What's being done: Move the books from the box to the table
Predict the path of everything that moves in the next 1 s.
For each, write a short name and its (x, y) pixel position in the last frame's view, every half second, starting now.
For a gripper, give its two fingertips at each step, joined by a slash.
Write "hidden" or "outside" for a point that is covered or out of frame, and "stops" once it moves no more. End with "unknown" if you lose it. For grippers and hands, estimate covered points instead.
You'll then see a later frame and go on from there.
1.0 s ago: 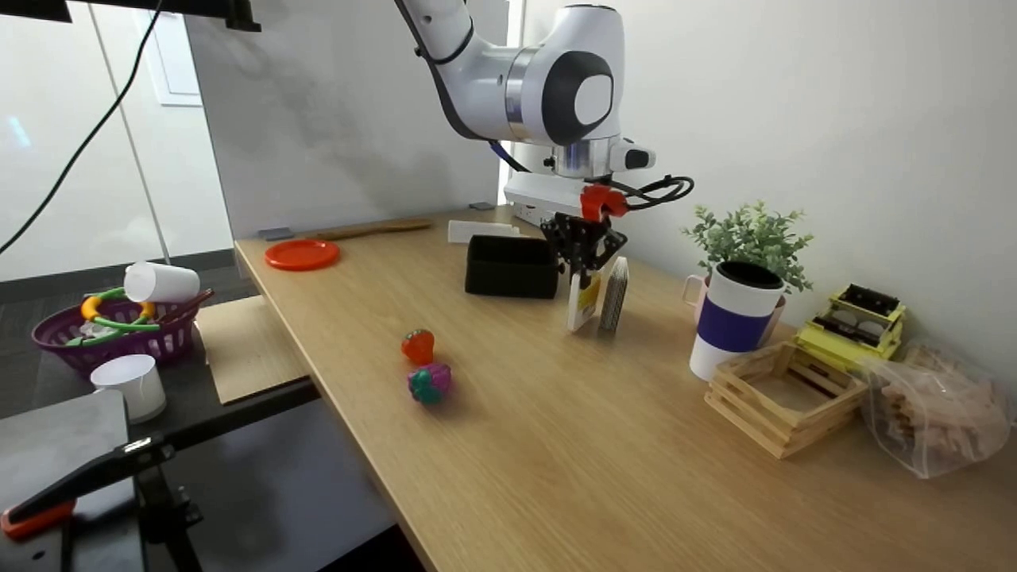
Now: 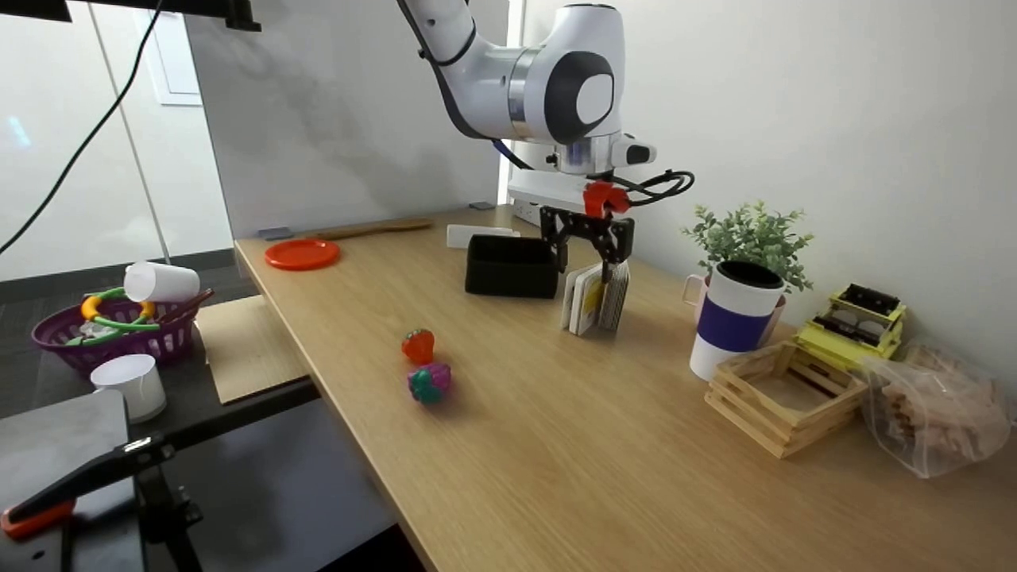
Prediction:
gripper: (604, 280)/(563, 267) (616, 242)/(566, 235) (552, 211)/(508, 195)

